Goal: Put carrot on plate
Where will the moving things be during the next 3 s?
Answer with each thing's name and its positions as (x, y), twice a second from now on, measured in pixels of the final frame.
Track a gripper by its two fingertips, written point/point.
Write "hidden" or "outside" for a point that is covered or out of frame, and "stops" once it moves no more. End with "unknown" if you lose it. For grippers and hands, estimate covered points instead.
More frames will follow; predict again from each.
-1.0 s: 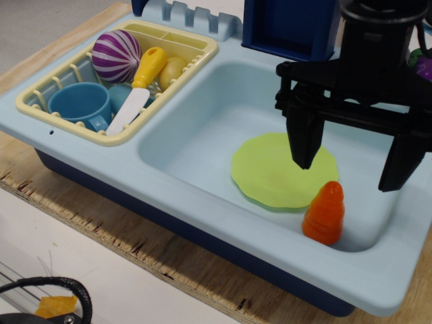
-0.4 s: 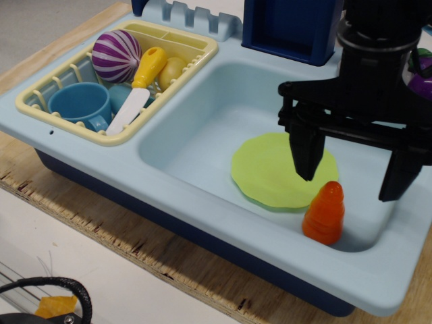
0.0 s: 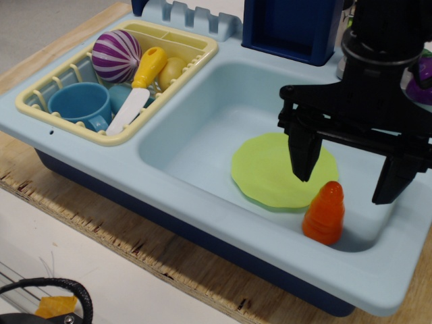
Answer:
orange toy carrot: (325, 215) (325, 215) (325, 215) (329, 202) (327, 168) (303, 138) (292, 161)
black robot gripper: (304, 180)/(377, 202) (290, 194)/(359, 214) (299, 208)/(343, 221) (311, 198)/(348, 208) (312, 163)/(348, 175) (285, 131)/(320, 141) (263, 141)/(311, 153)

